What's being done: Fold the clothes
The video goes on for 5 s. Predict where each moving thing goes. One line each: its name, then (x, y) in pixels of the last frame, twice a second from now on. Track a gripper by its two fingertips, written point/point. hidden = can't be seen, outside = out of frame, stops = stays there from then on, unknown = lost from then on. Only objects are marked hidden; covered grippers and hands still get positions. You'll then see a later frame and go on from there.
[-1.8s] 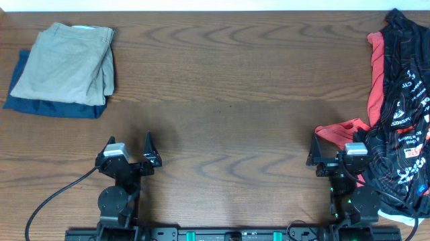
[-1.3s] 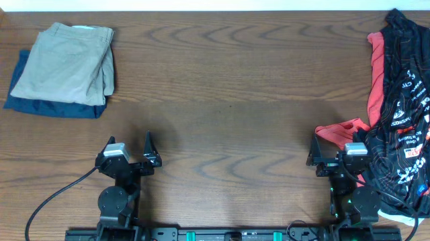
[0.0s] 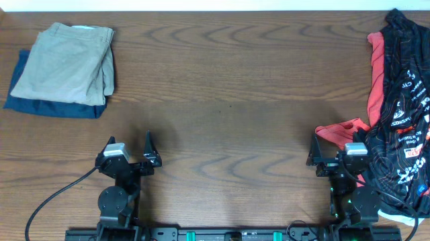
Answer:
black printed jersey: (402, 120) (402, 120) (402, 120) (402, 120) (402, 120) (402, 120) (402, 120) (402, 120) (402, 120) (402, 120) (393, 109)
robot's left gripper: (114, 138)/(148, 133) (114, 138)/(148, 133) (114, 138)/(148, 133) (114, 138)/(148, 133) (114, 138)/(148, 133) (114, 138)/(148, 133) (117, 133)/(151, 129) (131, 128)/(164, 126) (134, 130)/(167, 128) stops
robot's right gripper: (314, 135)/(351, 133) (314, 135)/(351, 133) (314, 135)/(351, 133) (314, 135)/(351, 133) (314, 135)/(351, 133) (314, 135)/(351, 133) (320, 136)/(358, 137) (319, 134)/(355, 137) (346, 148)/(366, 155) (359, 157)/(364, 159) (374, 136)/(374, 136)

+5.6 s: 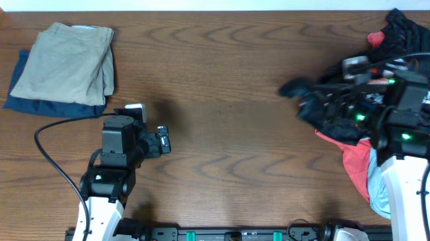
black printed jersey: (380, 90) (366, 92) (366, 92) (366, 92) (362, 90) (359, 90) (359, 90) (359, 90) (359, 90) (310, 86) (267, 84)
robot's left gripper: (134, 131)/(167, 129) (134, 128)/(167, 126) (137, 127)/(166, 116) (141, 135)/(169, 123) (142, 136)/(170, 123) (143, 136)/(170, 123) (165, 127)/(191, 118) (226, 126)/(250, 126) (255, 121)/(279, 119) (245, 111)/(246, 111) (141, 64)/(162, 48)
robot's right gripper: (312, 88)/(313, 88) (281, 111)/(305, 105) (294, 113)/(327, 111) (290, 116)/(307, 114) (271, 116)/(271, 116) (228, 121)/(244, 114) (286, 105)/(319, 106) (303, 117)/(336, 122) (303, 121)/(336, 126) (306, 124)/(340, 130) (307, 125)/(341, 130)

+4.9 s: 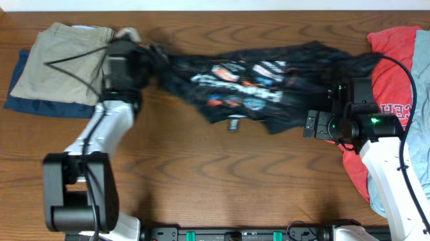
black printed jersey: (270, 84) (253, 87) (244, 89) (236, 92) (230, 94) (228, 94) (227, 94) (221, 98) (214, 106) stops
red T-shirt: (378, 110) (378, 110) (378, 110) (378, 110) (378, 110) (378, 110) (378, 110) (378, 110) (378, 110) (378, 110) (389, 106)
robot's left gripper: (148, 54)/(163, 45) (178, 110)/(202, 96) (198, 118)/(204, 116) (148, 121)/(149, 121) (147, 128)/(168, 112) (210, 142)/(234, 133) (237, 139)/(245, 135) (212, 160)/(213, 160) (162, 154)/(163, 154) stops
robot's right gripper: (307, 125)/(341, 130) (307, 125)/(341, 130) (307, 126)/(342, 132) (309, 126)/(343, 132) (306, 129)/(339, 135) (306, 130)/(339, 135) (306, 131)/(340, 136) (306, 129)/(340, 134) (303, 130)/(336, 136) (324, 141)/(332, 144) (372, 142)/(383, 149)

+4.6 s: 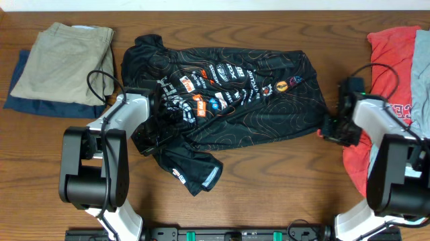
black printed jersey: (215, 106) (215, 106) (215, 106) (214, 106) (214, 105) (213, 101) (214, 97) (251, 97) (256, 88) (244, 40) (245, 29)
red T-shirt: (378, 110) (392, 105) stops
robot's left gripper: (159, 153)/(160, 153) (159, 153)/(160, 153) (159, 153)/(160, 153) (159, 153)/(160, 153) (158, 153)/(159, 153) (156, 140)/(157, 140) (148, 125)/(149, 124) (121, 82)/(122, 82) (135, 39)/(136, 39) outside outside
robot's right gripper: (330, 139)/(338, 142) (379, 145)/(390, 155) (336, 126)/(353, 138) (316, 123)/(328, 129) (319, 140)/(319, 140) (353, 108)/(353, 108) (374, 100)/(374, 100) (429, 82)/(429, 82) (417, 67)/(417, 67) outside outside

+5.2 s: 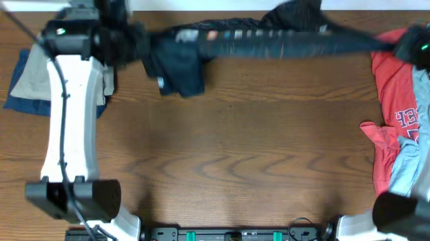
black printed jersey: (252, 42) (249, 60) (245, 79) (243, 89) (243, 87) (243, 112) (256, 67) (242, 30) (223, 37) (206, 63) (204, 67)
robot's left gripper: (147, 47)/(147, 47) (162, 133)/(163, 133) (162, 154)/(163, 154) (157, 98)/(158, 97) (126, 66)/(127, 66) (92, 32)/(93, 32) outside outside (153, 80)/(154, 80) (151, 104)/(152, 104) (150, 104)/(151, 104)
robot's right gripper: (404, 47)/(404, 47) (366, 126)/(366, 126) (362, 147)/(362, 147) (372, 106)/(372, 106) outside outside outside outside (413, 79)/(413, 79) (311, 102)/(323, 105) (259, 111)/(271, 112)

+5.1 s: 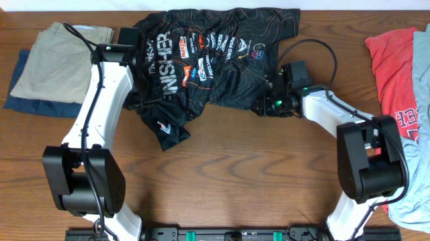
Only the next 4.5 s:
black printed jersey: (204, 67) (211, 69) (219, 71) (228, 77) (230, 79) (232, 82) (234, 89) (236, 92) (235, 80) (235, 80)
robot's left gripper: (150, 104)/(151, 104) (150, 104)/(151, 104) (147, 105)/(154, 104) (145, 117)/(154, 116) (166, 128)/(179, 126) (173, 136)/(173, 136) (153, 141)/(154, 141) (156, 133)/(157, 132) (162, 91)/(163, 91) (145, 115)/(157, 109)
robot's right gripper: (253, 109)/(265, 109) (265, 112)/(265, 112) (335, 124)/(335, 124) (355, 144)/(355, 144) (356, 145)/(356, 145) (356, 145)/(356, 145) (369, 157)/(369, 157) (366, 155)/(366, 155) (348, 99)/(348, 99) (343, 106)/(356, 112)

